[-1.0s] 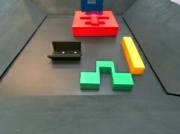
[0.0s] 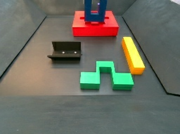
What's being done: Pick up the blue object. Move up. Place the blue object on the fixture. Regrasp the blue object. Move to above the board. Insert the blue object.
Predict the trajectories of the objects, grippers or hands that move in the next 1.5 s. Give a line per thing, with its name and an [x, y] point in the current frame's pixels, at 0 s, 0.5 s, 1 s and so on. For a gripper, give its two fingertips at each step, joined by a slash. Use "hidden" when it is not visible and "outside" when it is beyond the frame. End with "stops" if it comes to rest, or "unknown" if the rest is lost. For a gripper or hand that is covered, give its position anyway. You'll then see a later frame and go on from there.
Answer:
blue U-shaped block: [95, 10] [97, 12] [97, 13] [96, 15]
gripper: [83, 2]/[91, 3] [86, 4]/[94, 5] [84, 6]/[92, 6] [83, 7]/[91, 8]

